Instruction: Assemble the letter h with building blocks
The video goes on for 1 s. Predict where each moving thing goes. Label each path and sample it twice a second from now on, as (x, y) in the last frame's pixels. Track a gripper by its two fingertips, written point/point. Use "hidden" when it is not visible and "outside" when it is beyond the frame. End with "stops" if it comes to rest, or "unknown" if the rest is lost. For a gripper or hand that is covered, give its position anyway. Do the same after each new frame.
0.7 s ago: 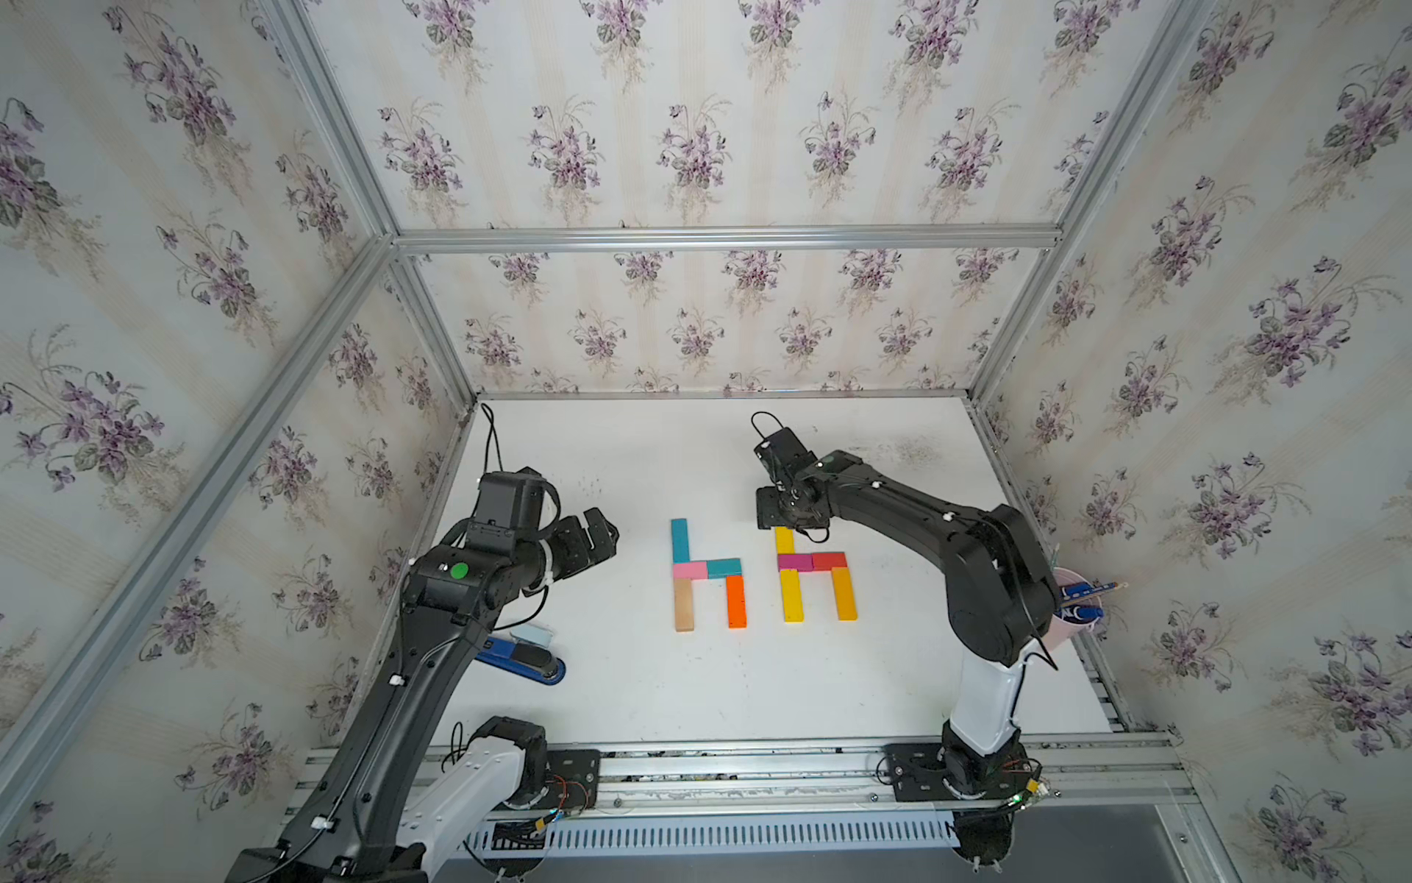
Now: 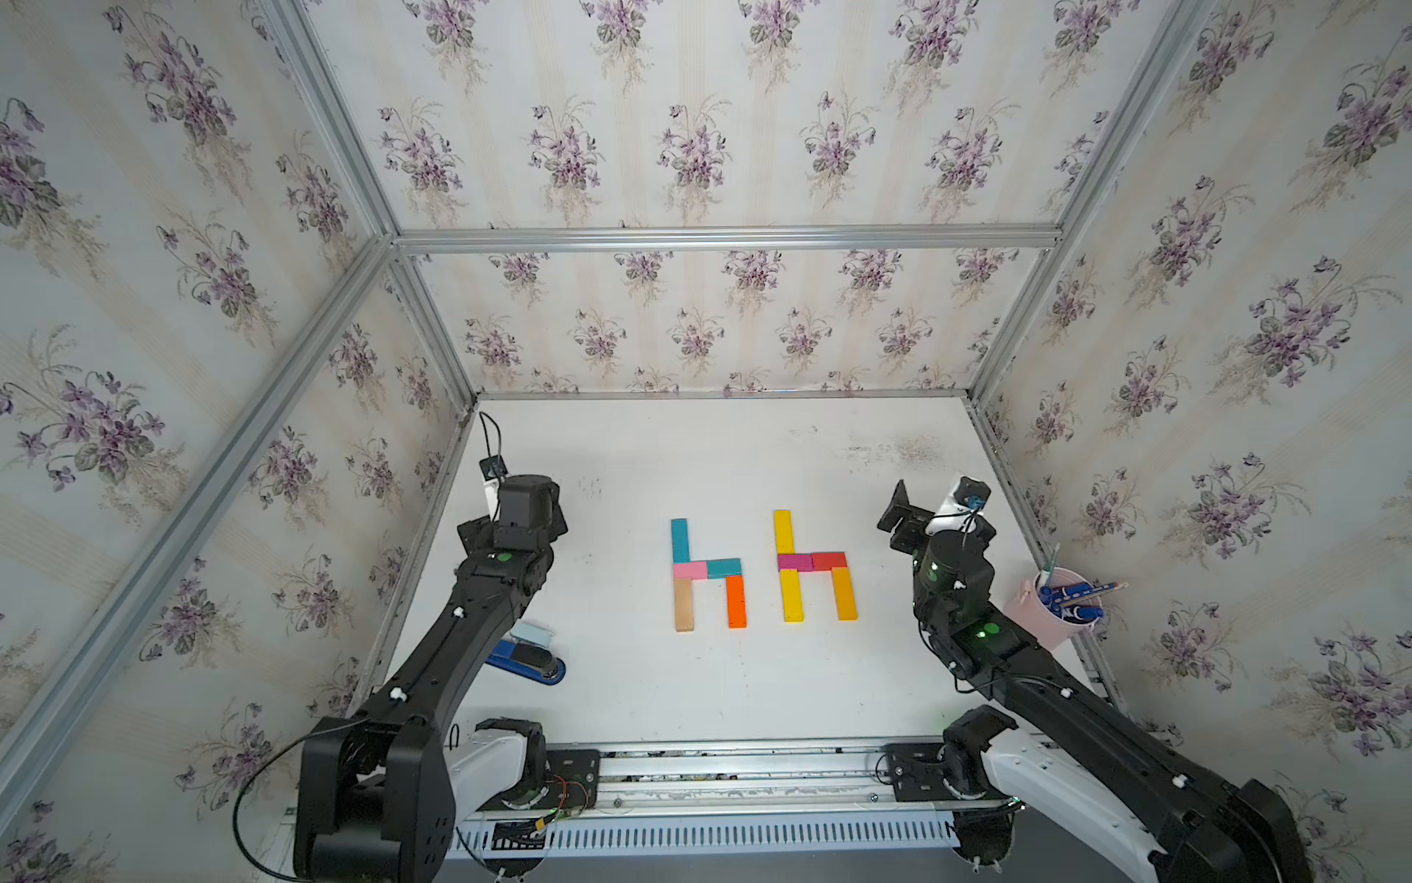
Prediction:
robot's left gripper: (477, 526)/(537, 504) (510, 523)/(566, 511) (534, 515)/(588, 511)
robot's right gripper: (898, 484)/(958, 502) (950, 541)/(1004, 569) (899, 496)/(950, 501)

